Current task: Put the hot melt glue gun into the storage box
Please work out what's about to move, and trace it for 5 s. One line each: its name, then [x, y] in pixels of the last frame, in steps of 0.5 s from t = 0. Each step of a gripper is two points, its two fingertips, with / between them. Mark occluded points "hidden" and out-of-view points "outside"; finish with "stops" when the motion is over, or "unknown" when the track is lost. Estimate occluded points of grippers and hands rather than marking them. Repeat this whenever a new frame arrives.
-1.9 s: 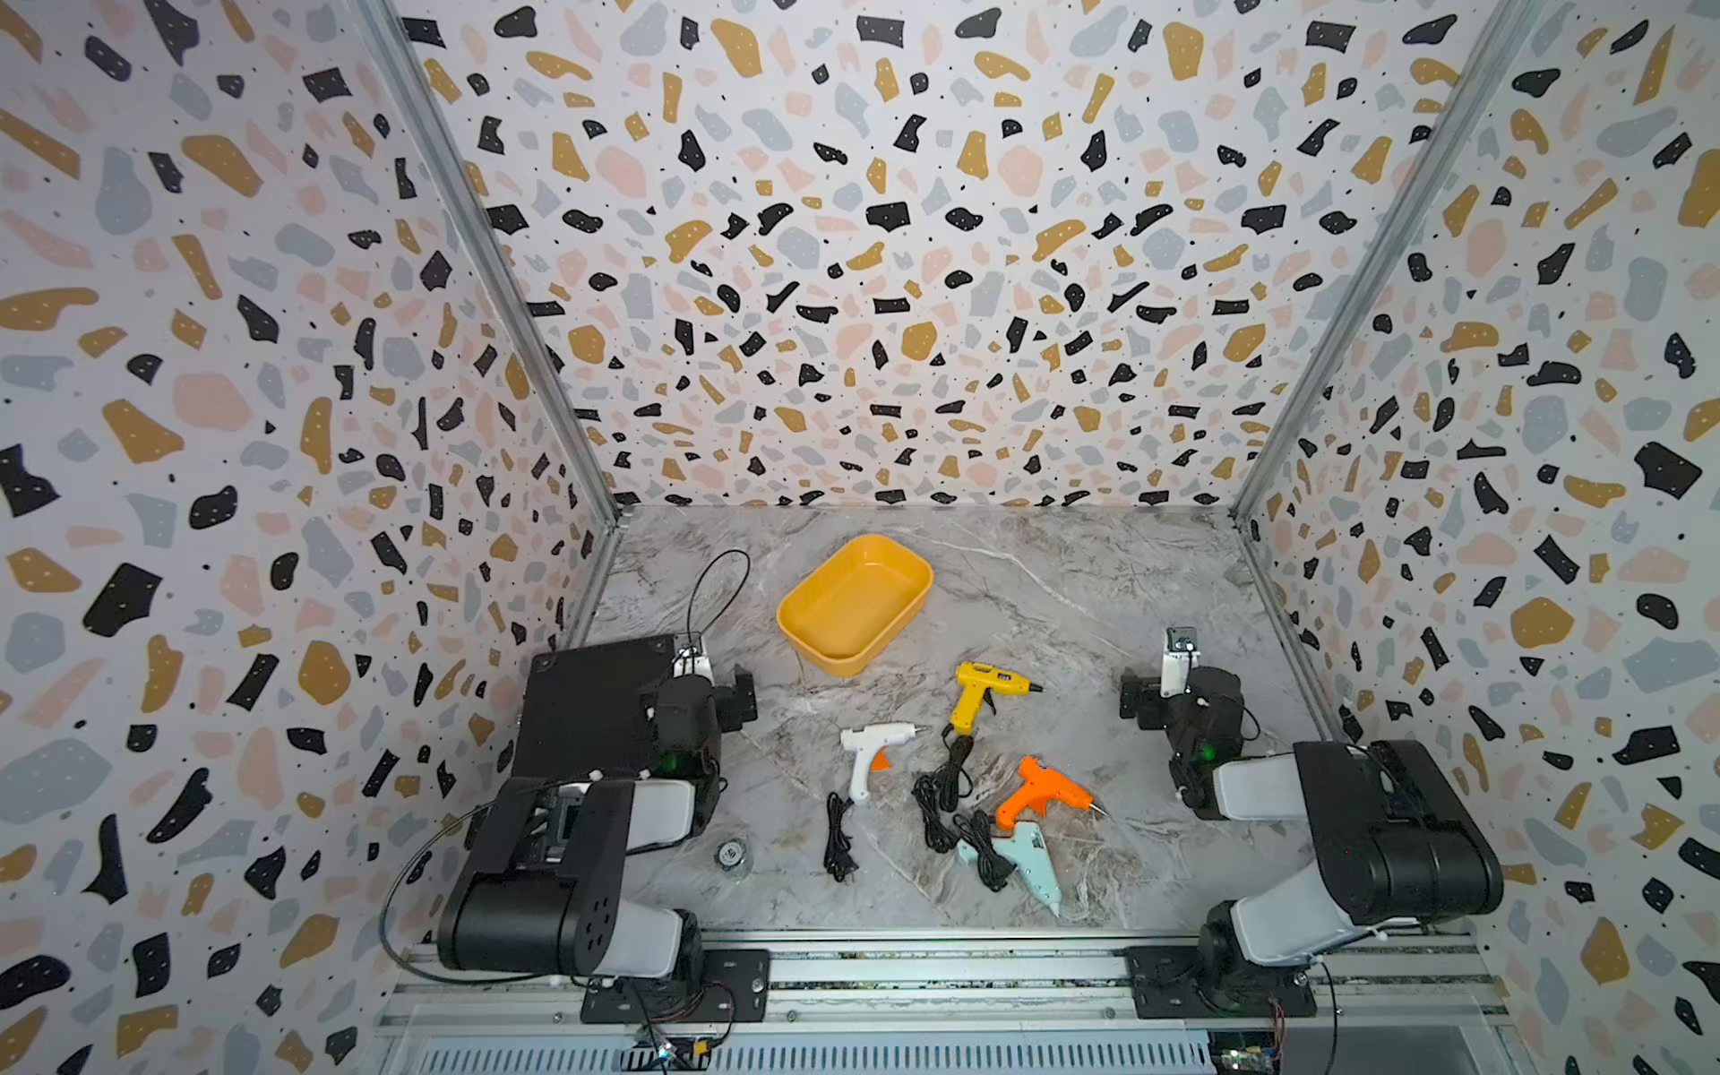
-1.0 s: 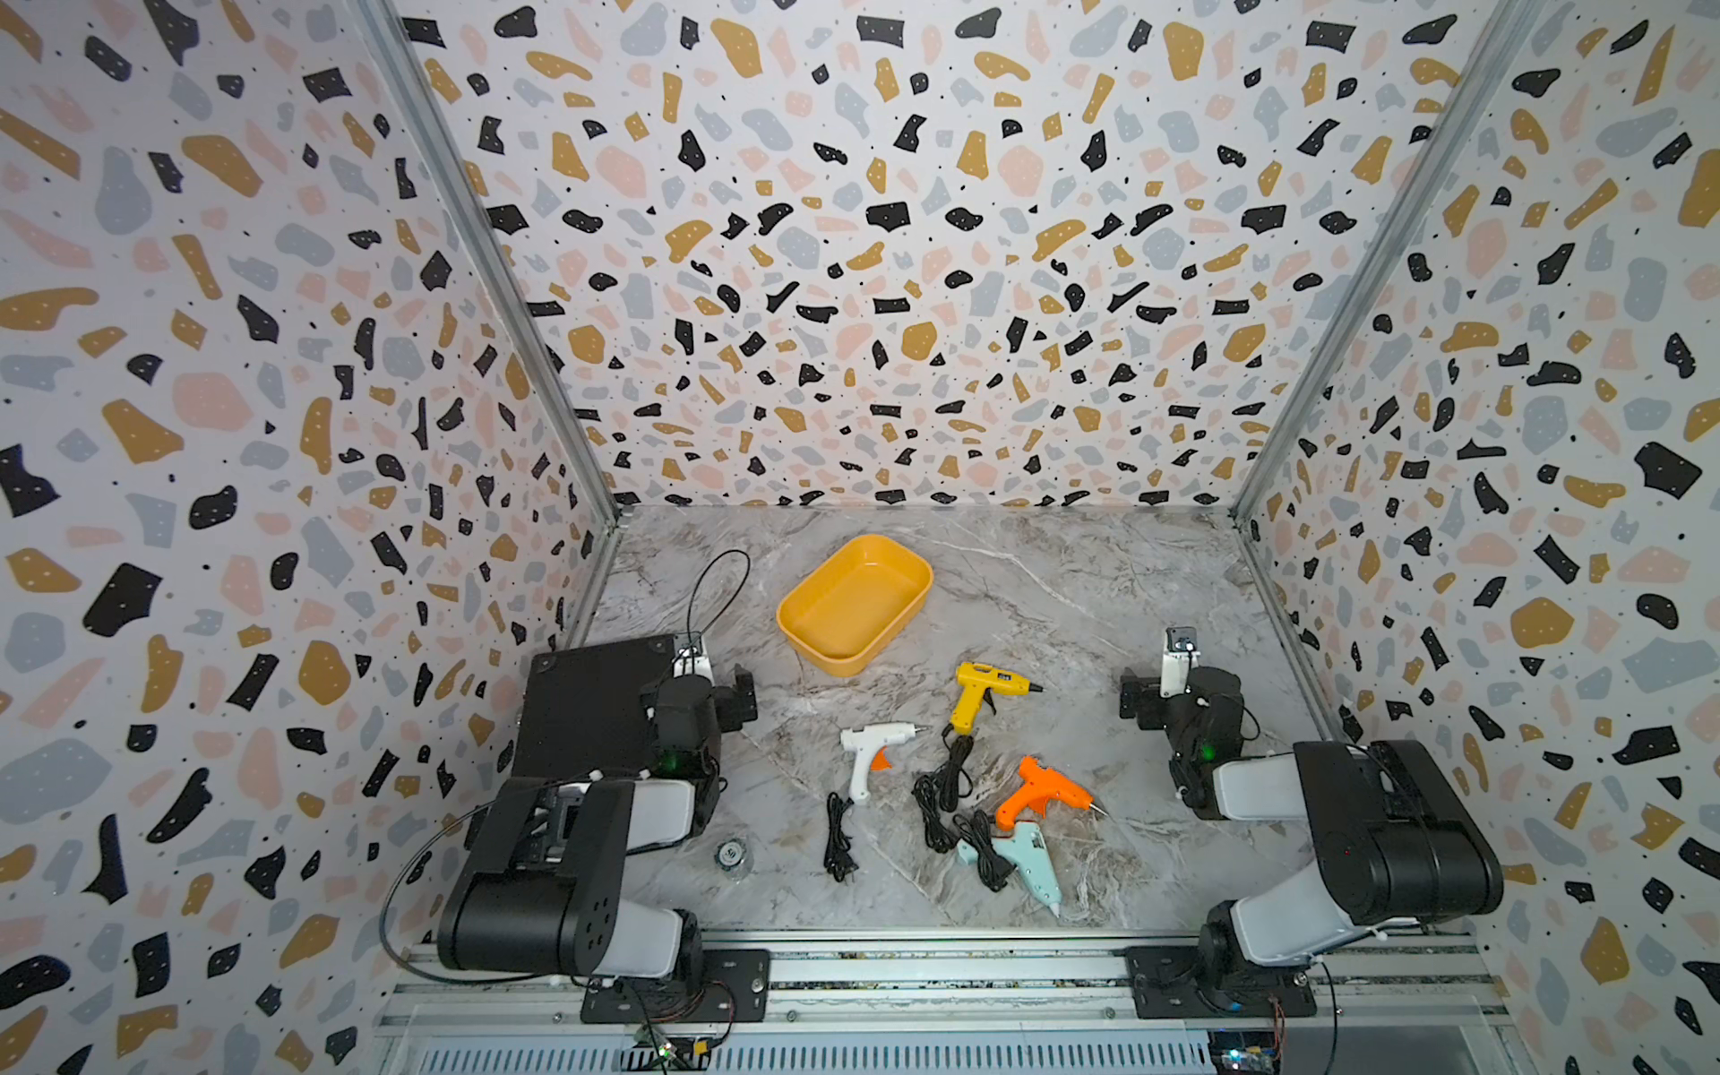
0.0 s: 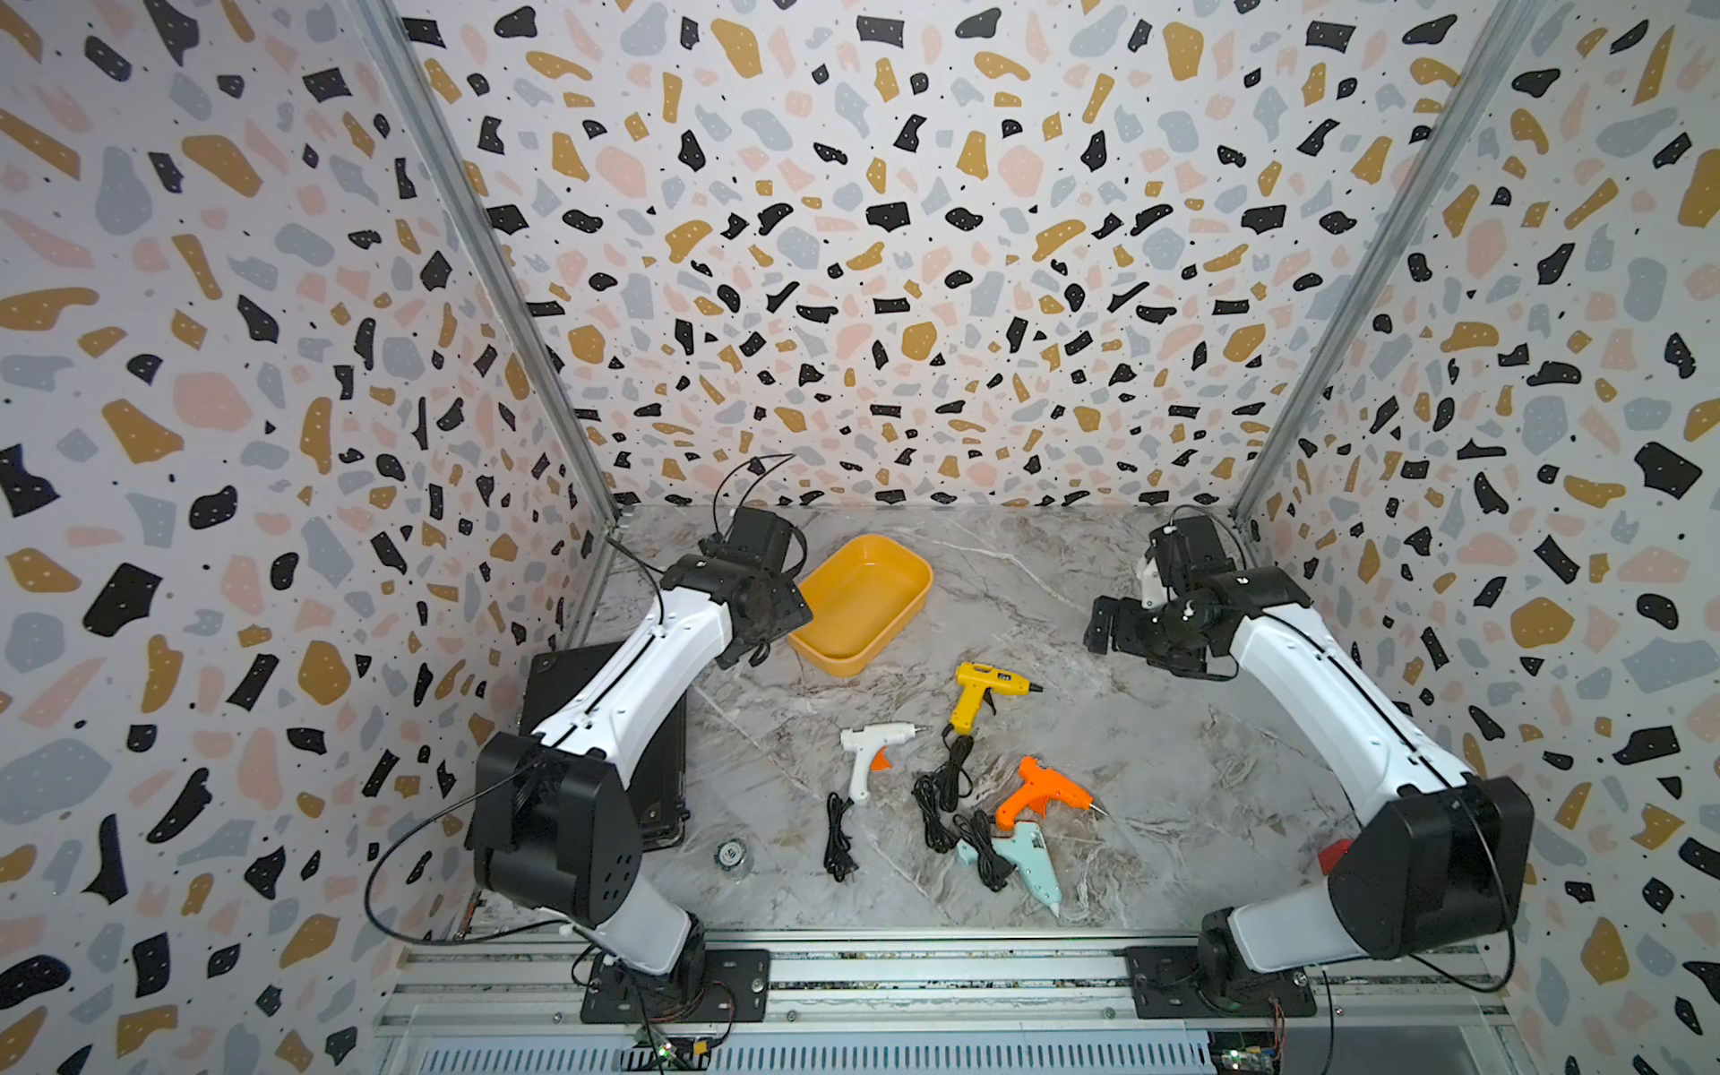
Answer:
yellow storage box: [855, 602] [855, 602] [855, 602] [887, 579] [894, 612] [895, 625] stops
left gripper: [801, 615]/[769, 645] [822, 627]/[783, 666] [829, 635]/[802, 663] [842, 602]/[818, 624] [835, 603]/[818, 622] [835, 603]/[819, 626] [831, 630]/[824, 661] [869, 724]/[852, 756] [894, 751]/[863, 771] stops
right gripper: [1096, 615]/[1091, 648] [1106, 646]/[1098, 681] [1109, 655]/[1101, 690] [1110, 663]/[1104, 698] [1114, 677]/[1109, 714] [1115, 682]/[1110, 720] [1115, 689]/[1108, 727] [1114, 710]/[1106, 748] [1118, 725]/[1113, 763] [1118, 736]/[1113, 773] [1118, 739]/[1113, 777]

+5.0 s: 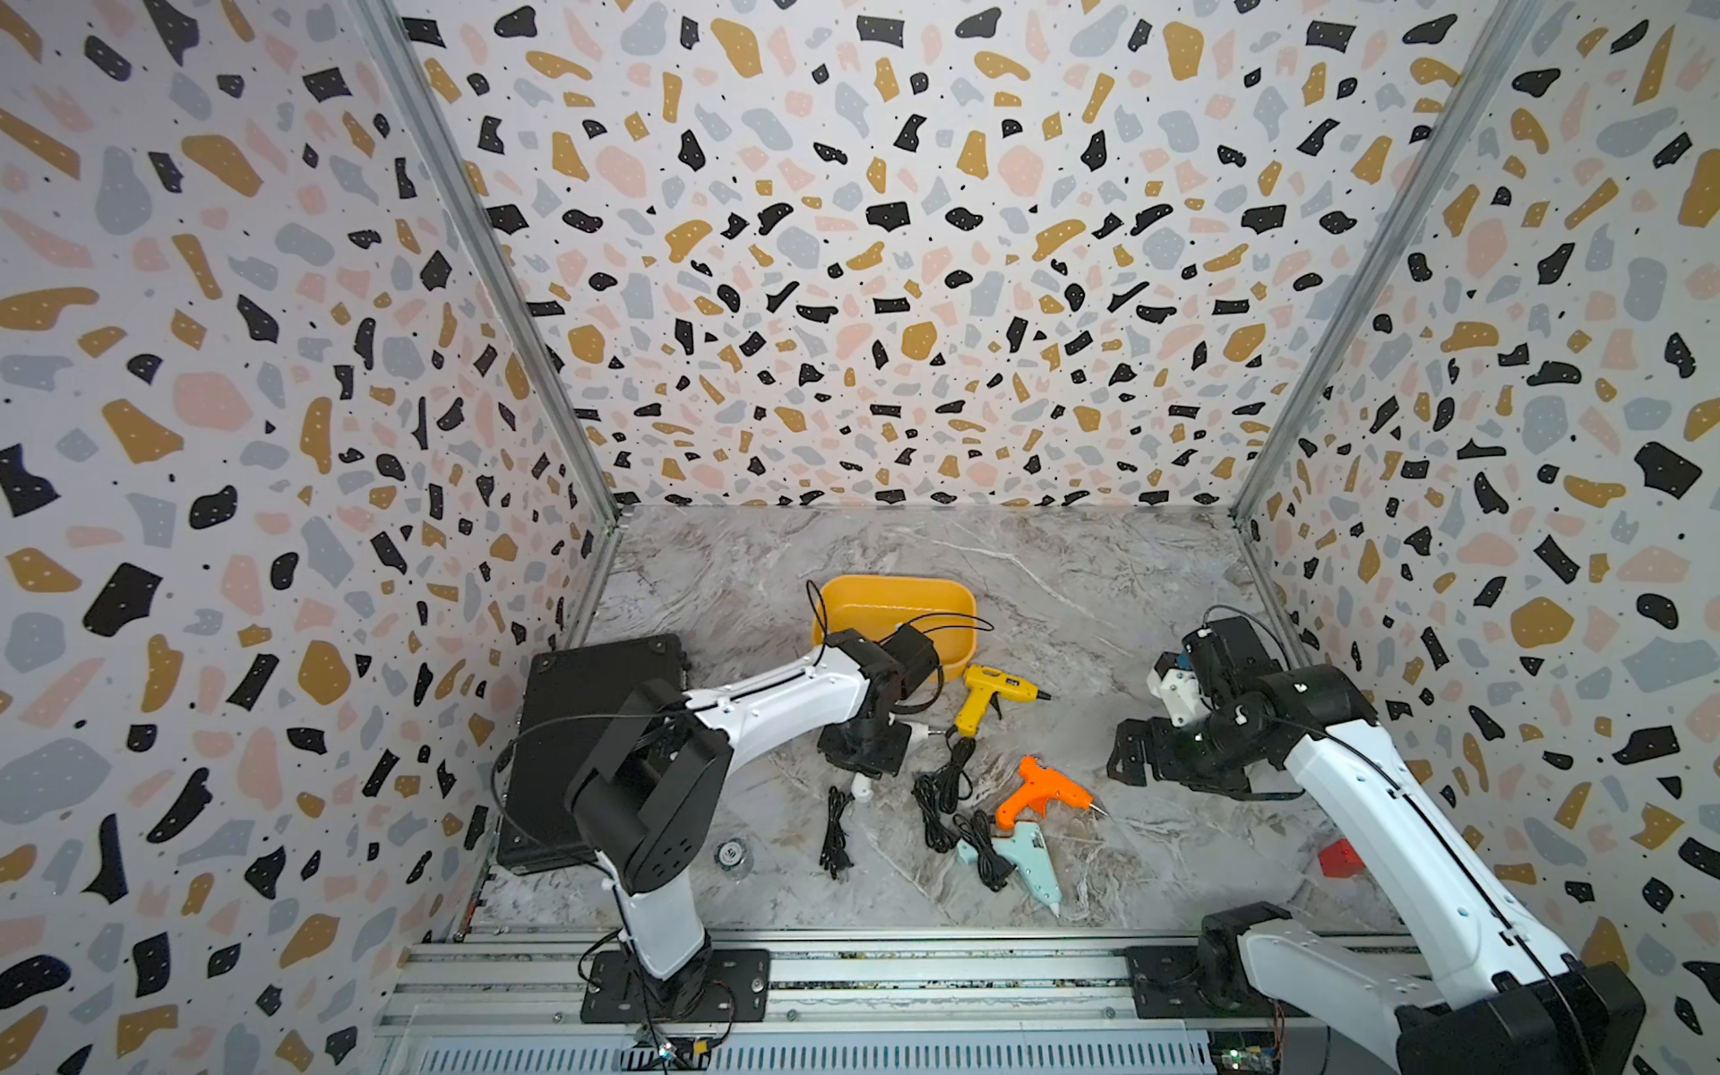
white glue gun: [876, 750] [890, 726] [901, 716] [906, 707] [906, 700] [905, 696] [901, 698] [894, 722] [890, 735] [890, 736] [865, 602]
left gripper: [890, 747]/[871, 766] [900, 718]/[881, 742] [900, 710]/[885, 742] [902, 706]/[887, 740] [903, 702]/[887, 737] [901, 696]/[885, 731] [894, 683]/[875, 718] [873, 678]/[867, 711] [887, 690]/[876, 714] [890, 696]/[876, 718] [857, 573]/[841, 583]
right gripper: [1118, 739]/[1113, 777] [1096, 726]/[1094, 755] [1016, 729]/[1021, 755] [960, 725]/[969, 746] [929, 716]/[939, 734] [926, 716]/[936, 734] [931, 722]/[942, 738] [930, 740]/[941, 756] [930, 749]/[941, 765] [930, 750]/[941, 766] [970, 728]/[981, 758]

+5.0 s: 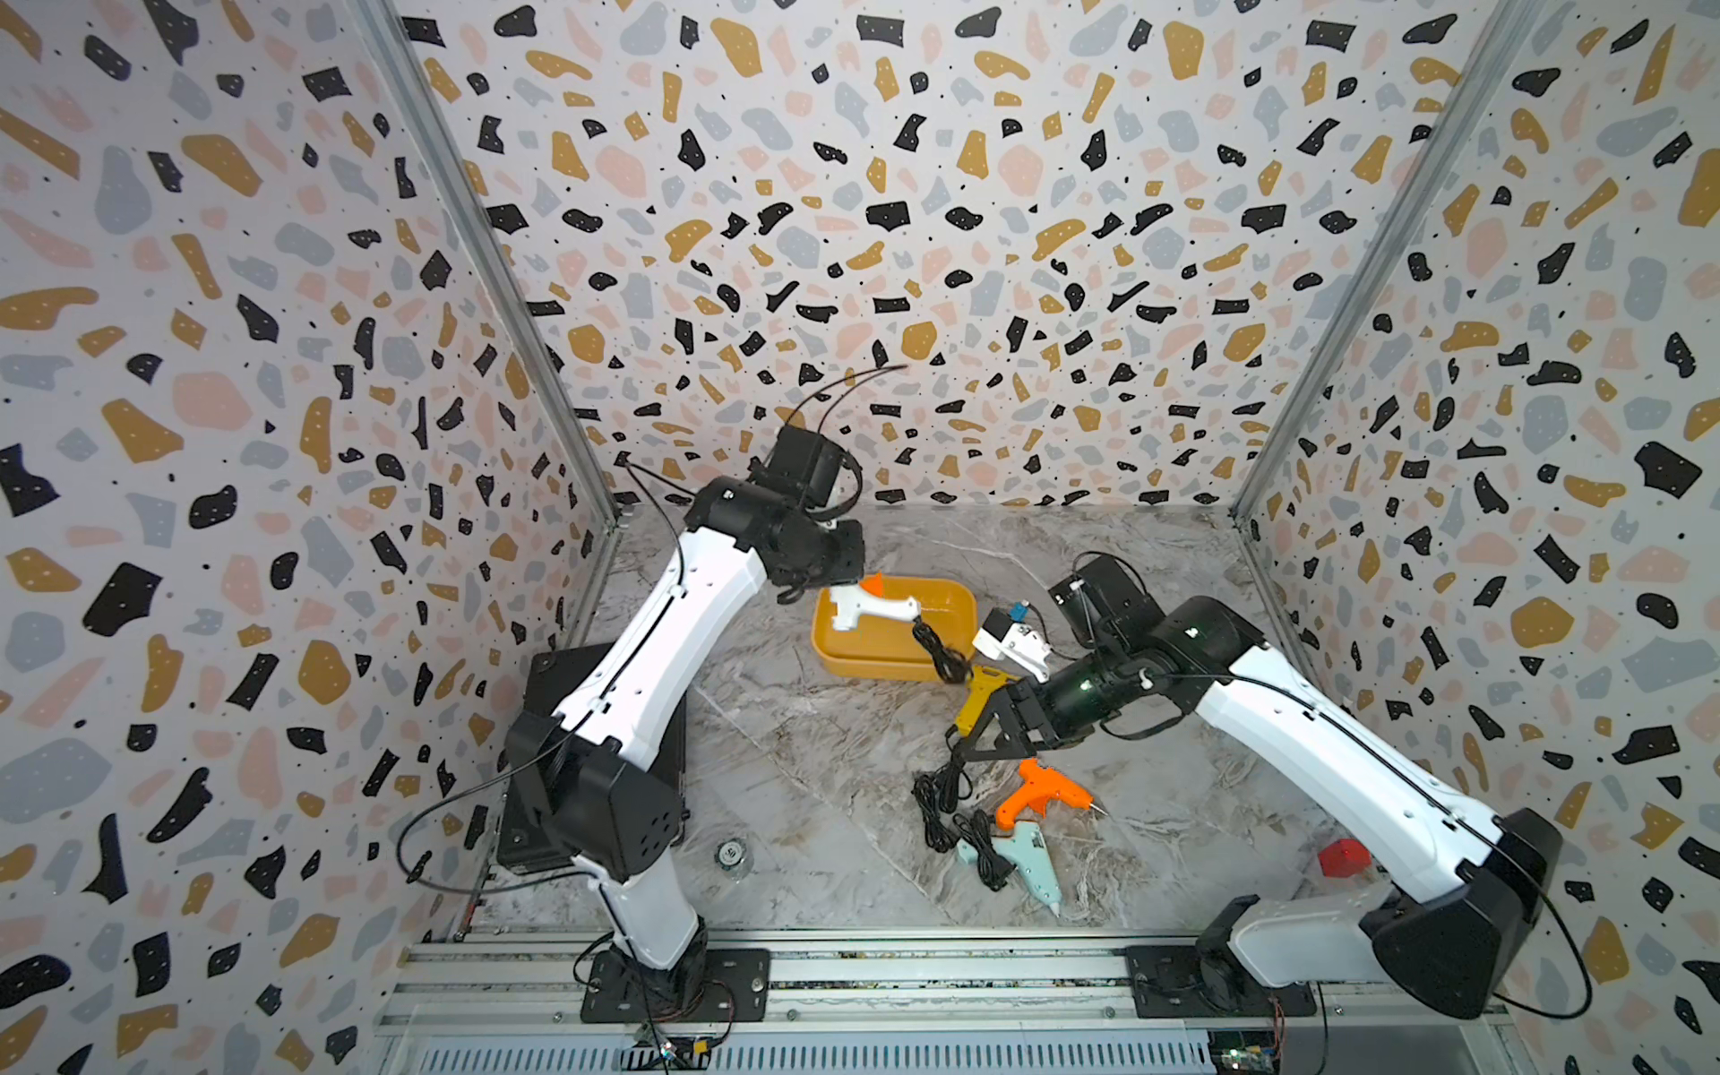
white glue gun: [865, 602] [865, 596] [865, 594] [868, 634] stops
left gripper: [857, 572]/[841, 583] [859, 568]/[841, 577] [860, 567]/[841, 575] [865, 607]/[844, 613] [868, 615]/[841, 618] [860, 585]/[835, 597] [817, 651]/[806, 680] [736, 771]/[734, 809] [720, 814]/[712, 857] [713, 789]/[710, 832] [716, 767]/[715, 810]
right gripper: [970, 728]/[981, 758] [1006, 758]/[1015, 789] [1032, 779]/[1040, 812] [1024, 777]/[1032, 809] [1024, 774]/[1032, 806] [1032, 764]/[1040, 795] [1027, 743]/[1036, 771] [1002, 718]/[1035, 744] [984, 707]/[1024, 736] [972, 697]/[1007, 717] [981, 699]/[1014, 713]

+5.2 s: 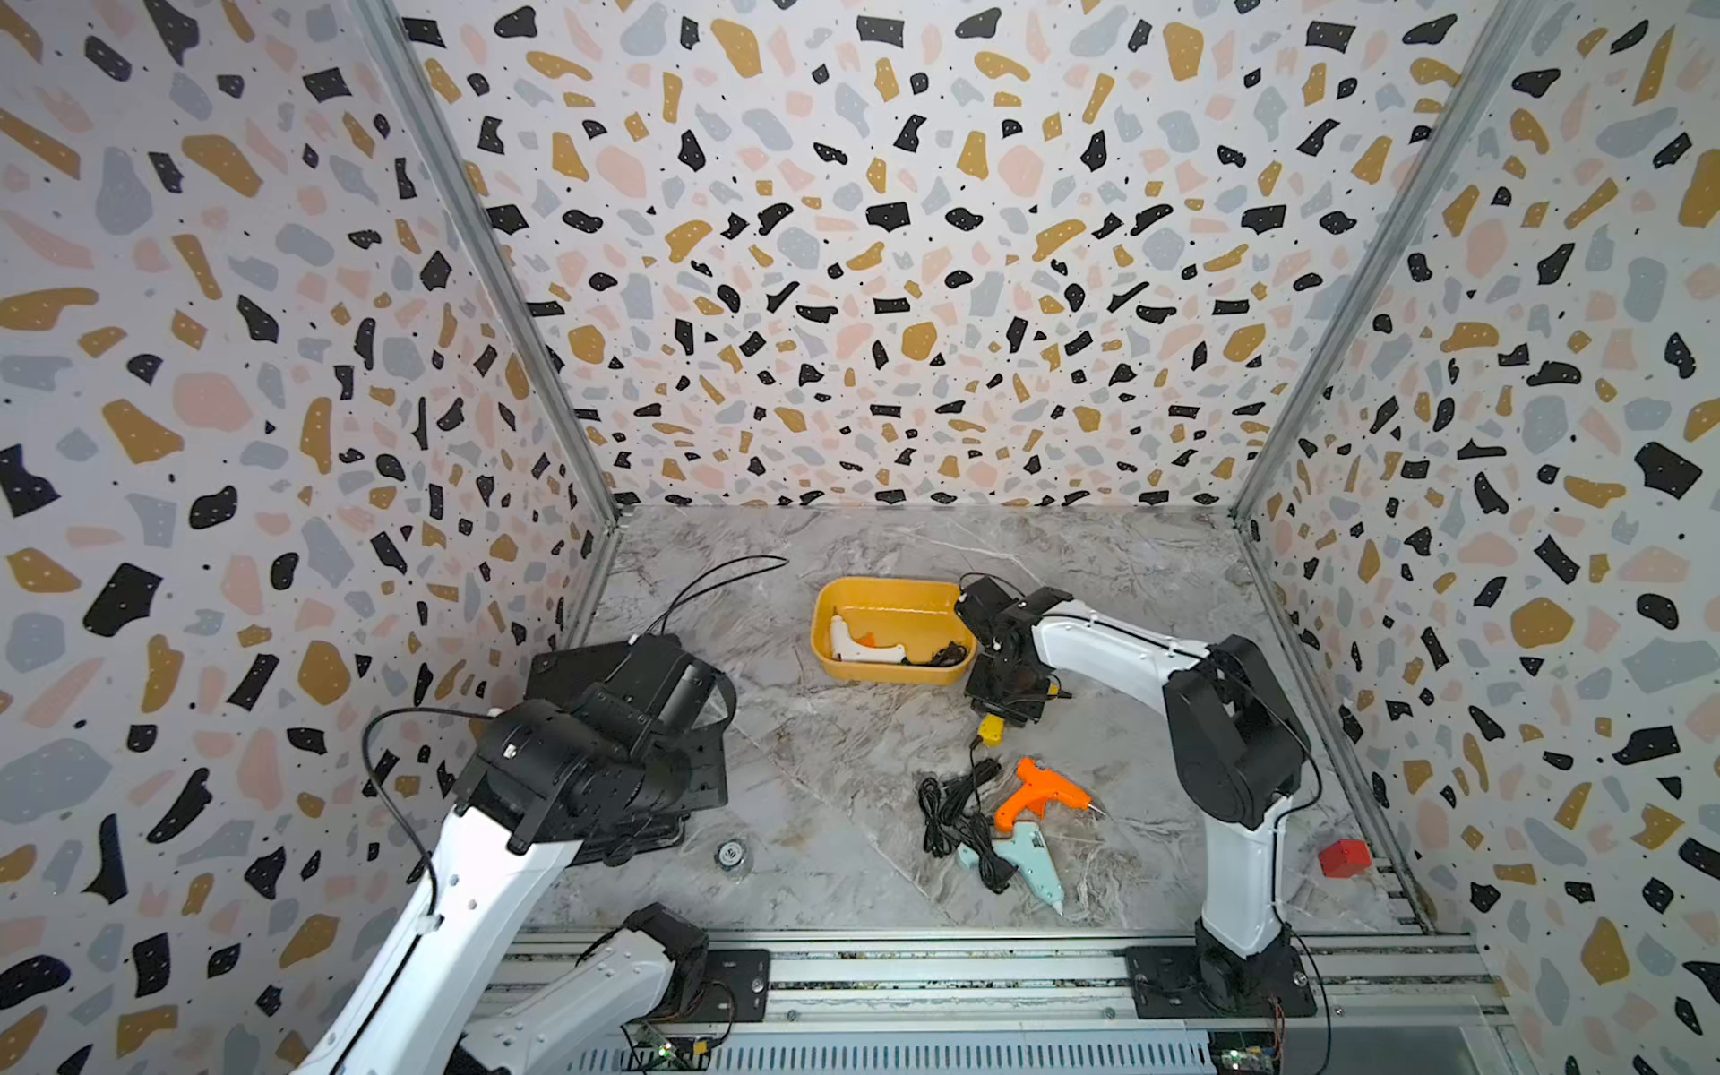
yellow glue gun: [1008, 701] [1007, 657] [972, 705] [937, 749] [910, 771] [900, 786] [883, 799] [884, 753] [909, 625] [906, 575] [875, 570]
left gripper: [720, 761]/[718, 804] [766, 727]/[761, 768] [845, 698]/[832, 727] [889, 694]/[867, 722] [905, 706]/[881, 735] [899, 722]/[881, 749] [883, 739]/[869, 765] [887, 698]/[868, 723] [916, 578]/[888, 599] [909, 531]/[883, 552] [876, 530]/[851, 548]
right gripper: [989, 701]/[1021, 715] [1001, 663]/[1026, 681] [982, 724]/[1003, 744] [954, 768]/[973, 785] [932, 787]/[951, 803] [926, 802]/[945, 818] [910, 815]/[928, 835] [943, 798]/[969, 830] [1038, 770]/[1076, 807] [1067, 780]/[1104, 819] [1077, 777]/[1112, 817]

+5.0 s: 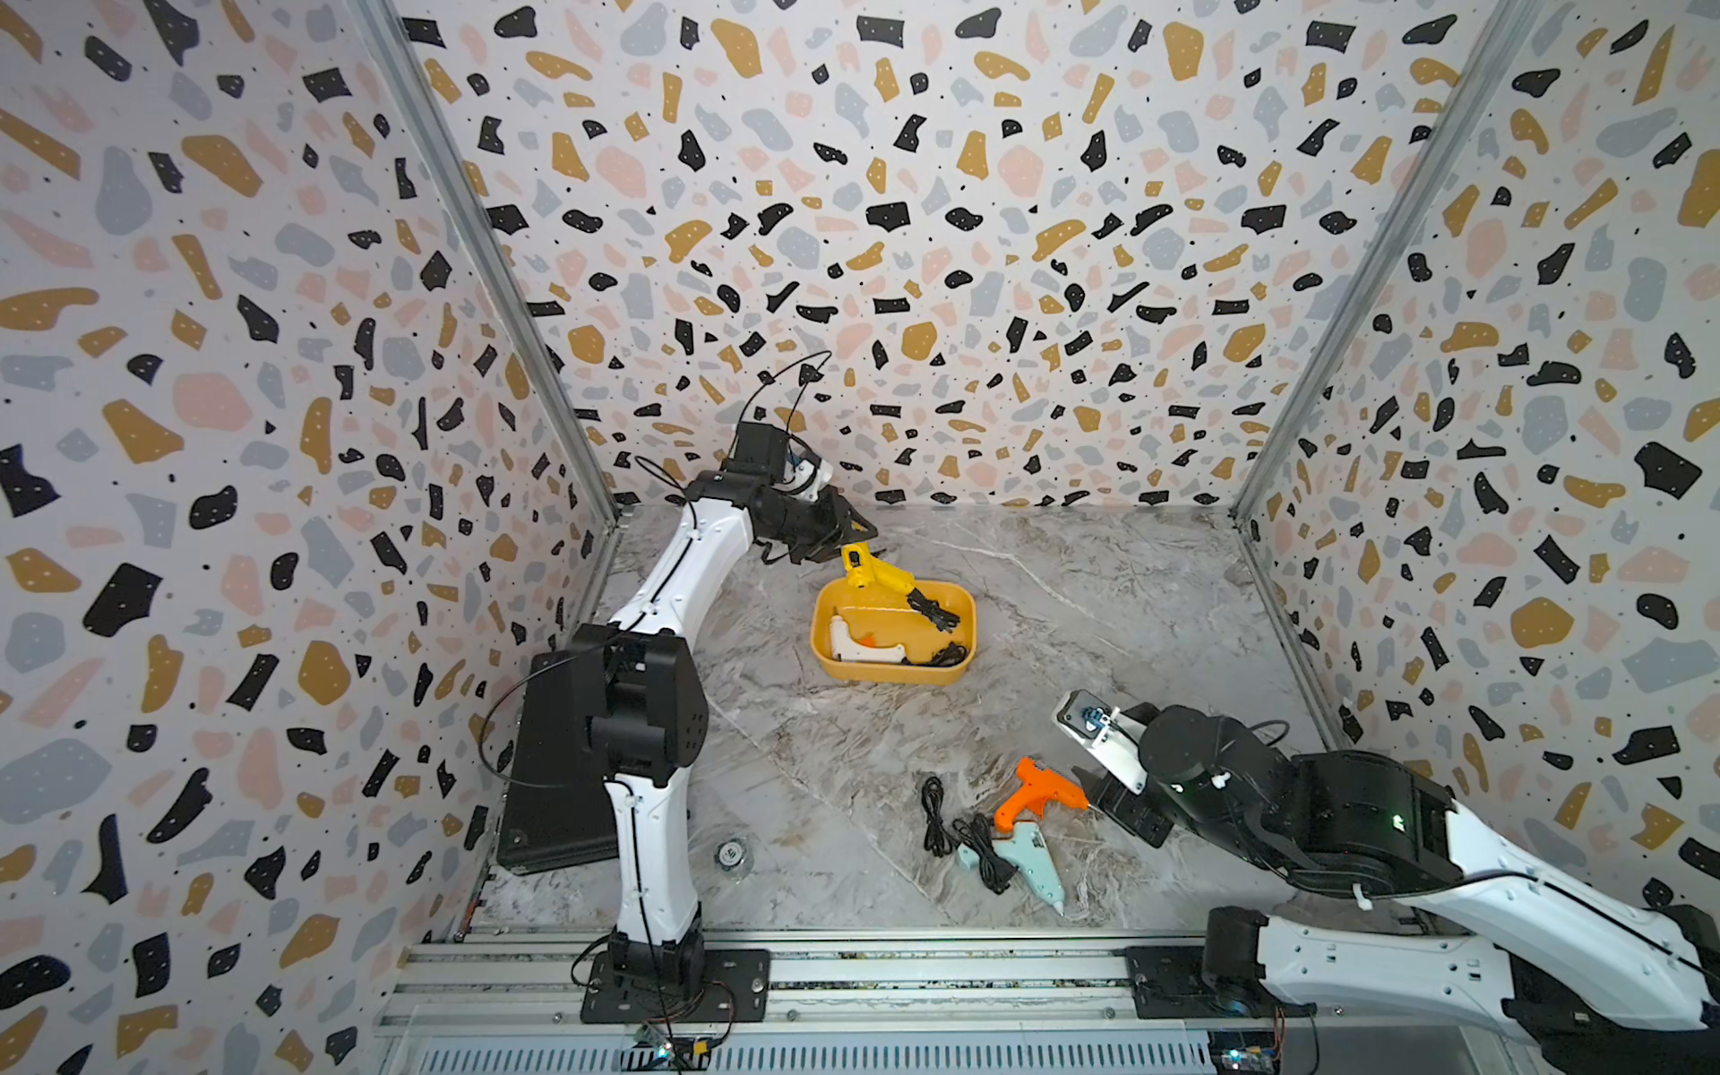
yellow glue gun: [873, 570] [876, 613] [879, 623] [874, 626] [867, 629] stops
left gripper: [873, 529]/[849, 548] [879, 570]/[855, 586] [887, 583]/[860, 599] [884, 587]/[854, 602] [879, 593]/[846, 605] [877, 596]/[840, 606] [878, 594]/[837, 603] [870, 596]/[832, 602] [865, 592]/[837, 607] [861, 587]/[845, 613] [846, 612]/[840, 648]
right gripper: [1078, 777]/[1113, 817] [1059, 779]/[1094, 820] [1045, 771]/[1080, 812] [1041, 769]/[1076, 808] [1039, 765]/[1074, 804] [1036, 763]/[1071, 800] [1033, 761]/[1068, 799] [1032, 761]/[1067, 798] [1034, 754]/[1066, 792] [1036, 746]/[1065, 783] [1030, 742]/[1056, 779]

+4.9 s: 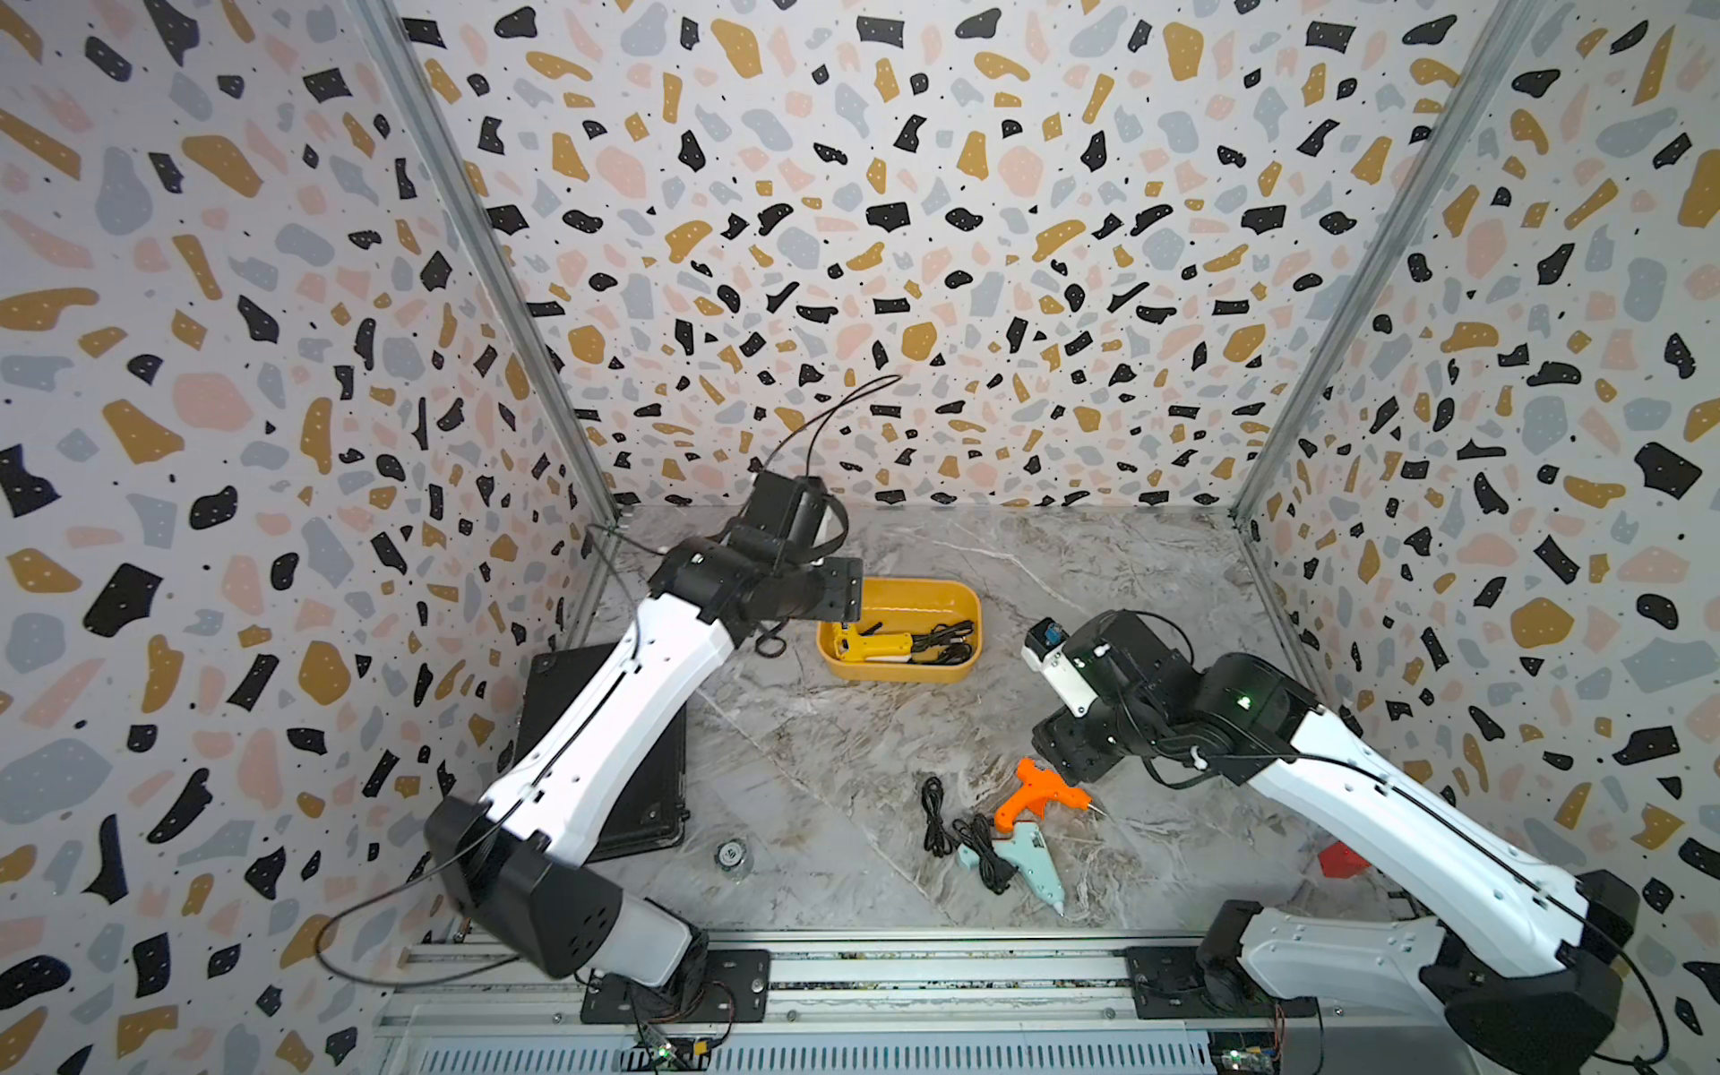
orange glue gun: [1043, 790] [1043, 790] [1043, 790] [1043, 790] [1040, 793] [1029, 788] [941, 766] [919, 764] stops
left gripper: [857, 583]/[852, 618] [809, 703]/[804, 741] [777, 779]/[771, 820] [771, 798]/[763, 841] [766, 806]/[758, 849] [764, 808]/[753, 854] [763, 800]/[752, 846] [758, 793]/[749, 838] stops
right gripper: [1037, 739]/[1064, 777] [1012, 752]/[1043, 785] [1002, 766]/[1051, 785] [1002, 785]/[1053, 804] [1000, 790]/[1048, 812] [995, 786]/[1037, 803] [981, 752]/[1024, 769] [937, 748]/[975, 764] [910, 764]/[946, 779] [906, 782]/[942, 792] [914, 766]/[947, 778]

